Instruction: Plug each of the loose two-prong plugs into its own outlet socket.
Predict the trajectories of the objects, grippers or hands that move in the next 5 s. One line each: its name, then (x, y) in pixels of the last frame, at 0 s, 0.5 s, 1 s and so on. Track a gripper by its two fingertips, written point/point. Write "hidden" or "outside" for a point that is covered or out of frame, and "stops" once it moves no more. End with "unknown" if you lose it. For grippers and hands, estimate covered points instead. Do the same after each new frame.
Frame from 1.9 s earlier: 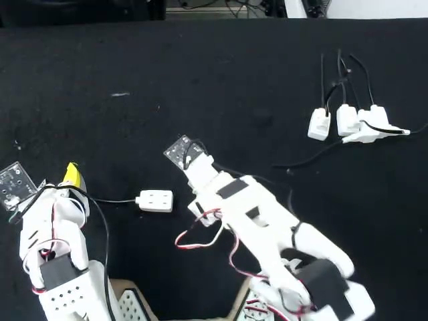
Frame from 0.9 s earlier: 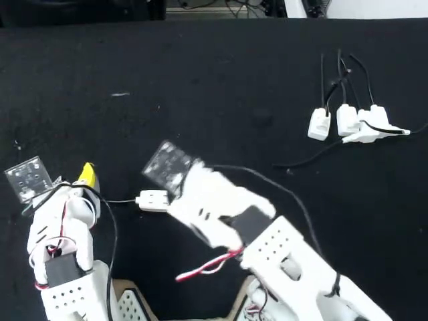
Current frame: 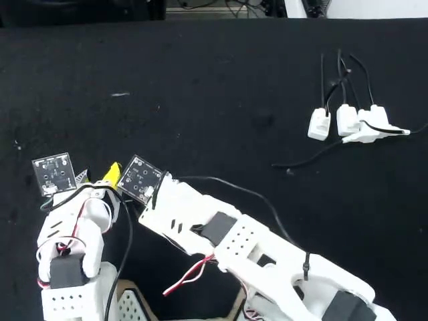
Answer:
left gripper: (117, 162)/(88, 170) (108, 161)/(78, 171) (114, 163)/(84, 170) (120, 164)/(90, 169) (119, 163)/(89, 168) (120, 164)/(90, 169) (120, 164)/(90, 168) (120, 163)/(90, 167) (120, 163)/(90, 167) (120, 164)/(90, 168) (107, 163)/(78, 171)

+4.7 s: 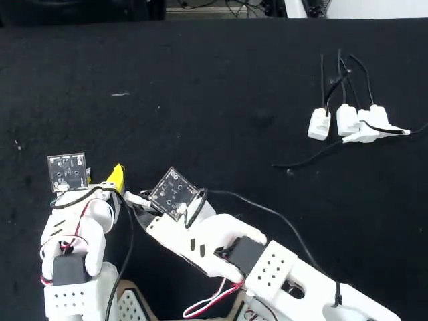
white two-prong plug with black cord: (137, 200) (139, 196) (140, 193) (173, 174) (176, 184) (181, 200) (177, 203) (174, 204) (175, 201) (180, 193) (184, 186)
left gripper: (120, 164)/(90, 168) (99, 163)/(71, 173) (79, 162)/(51, 177) (76, 159)/(49, 173) (84, 160)/(56, 173) (116, 169)/(87, 173) (121, 177)/(93, 179) (125, 180)/(98, 181) (135, 185)/(109, 184) (142, 195)/(117, 191) (142, 195)/(118, 191)
right gripper: (133, 205)/(142, 193) (136, 202)/(144, 191) (139, 199)/(147, 188) (171, 181)/(180, 171) (173, 189)/(181, 179) (176, 203)/(184, 194) (172, 206)/(180, 197) (170, 207)/(178, 198) (170, 205)/(178, 196) (176, 197)/(184, 188) (180, 189)/(188, 181)

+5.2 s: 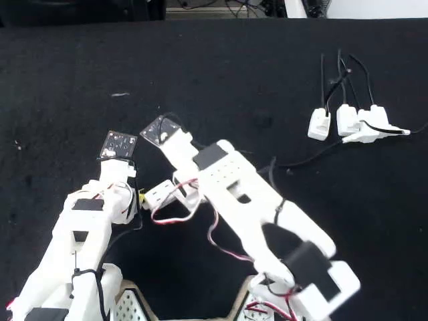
white outlet socket with black cord: (160, 195) (162, 192) (162, 192) (163, 192) (163, 192) (163, 192) (164, 191) (166, 189) (173, 179) stops
white two-prong plug with black cord: (184, 183) (177, 175) (178, 172) (175, 167) (177, 168) (181, 167) (195, 167) (207, 168) (208, 174) (201, 166) (187, 160)
left gripper: (142, 195)/(118, 191) (149, 197)/(125, 192) (134, 195)/(108, 193) (103, 211)/(78, 213) (109, 218)/(84, 220) (118, 218)/(93, 217) (138, 216)/(113, 211) (154, 210)/(131, 203) (159, 189)/(135, 183) (140, 188)/(116, 185) (115, 214)/(91, 215)
right gripper: (179, 186)/(188, 179) (171, 177)/(181, 171) (172, 170)/(182, 171) (169, 166)/(181, 168) (171, 170)/(183, 166) (175, 169)/(186, 165) (190, 169)/(200, 165) (201, 170)/(212, 166) (203, 176)/(213, 171) (196, 169)/(207, 164) (182, 162)/(193, 157)

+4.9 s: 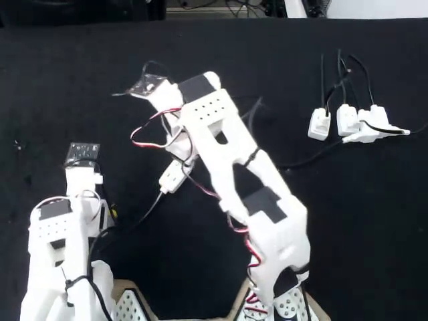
white outlet socket with black cord: (175, 177) (175, 177) (175, 177) (175, 177) (175, 177) (175, 177) (175, 177) (186, 186) (187, 187) (190, 186) (194, 185)
white two-prong plug with black cord: (188, 160) (185, 159) (183, 158) (185, 157) (187, 156) (200, 156) (226, 160) (237, 159) (263, 169) (278, 177) (282, 181)
left gripper: (115, 213)/(91, 214) (116, 217)/(92, 217) (116, 217)/(92, 217) (116, 217)/(92, 217) (116, 217)/(92, 217) (130, 190)/(107, 189) (149, 159)/(127, 161) (174, 169)/(151, 168) (167, 181)/(144, 178) (176, 195)/(153, 190) (181, 192)/(159, 187)
right gripper: (183, 162)/(193, 158) (179, 161)/(190, 156) (178, 160)/(188, 155) (180, 159)/(191, 154) (182, 159)/(193, 154) (194, 159)/(205, 153) (221, 164)/(231, 158) (233, 163)/(243, 156) (259, 173)/(268, 165) (275, 181)/(283, 173) (279, 185)/(287, 177)

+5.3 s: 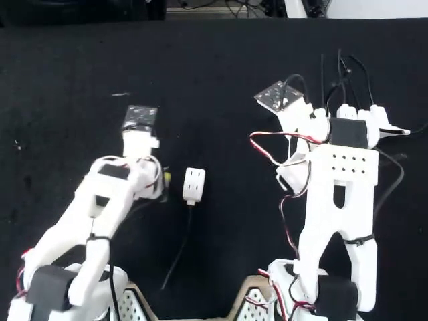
white outlet socket with black cord: (194, 185) (212, 191) stops
white two-prong plug with black cord: (284, 182) (284, 182) (275, 184) (253, 182) (235, 175) (227, 170) stops
left gripper: (169, 177)/(146, 173) (201, 183)/(179, 176) (194, 187)/(172, 180) (158, 202)/(136, 198) (133, 217)/(110, 215) (120, 223)/(97, 223) stops
right gripper: (281, 186)/(289, 178) (281, 186)/(289, 178) (273, 188)/(281, 180) (249, 184)/(259, 178) (231, 177)/(241, 172) (223, 171)/(233, 168) (222, 172)/(233, 169) stops

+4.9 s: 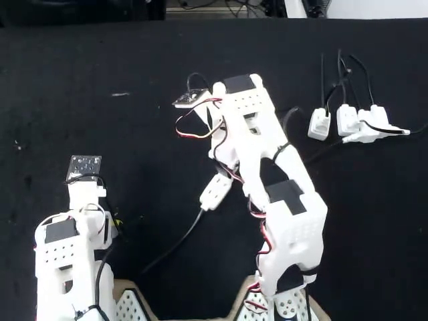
white outlet socket with black cord: (215, 192) (205, 198) (197, 205) (191, 210) (188, 214) (187, 217) (186, 219) (183, 221) (183, 221) (187, 223) (191, 221)
white two-prong plug with black cord: (227, 172) (215, 177) (203, 183) (195, 189) (191, 193) (189, 196) (187, 199) (184, 201) (184, 201) (189, 200) (192, 196)
right gripper: (222, 173)/(233, 170) (209, 177)/(221, 175) (198, 185)/(209, 181) (189, 191)/(201, 187) (186, 196)/(197, 191) (184, 199)/(195, 194) (181, 202)/(193, 197) (179, 204)/(190, 199) (179, 205)/(190, 199) (183, 203)/(194, 198) (186, 199)/(197, 194)

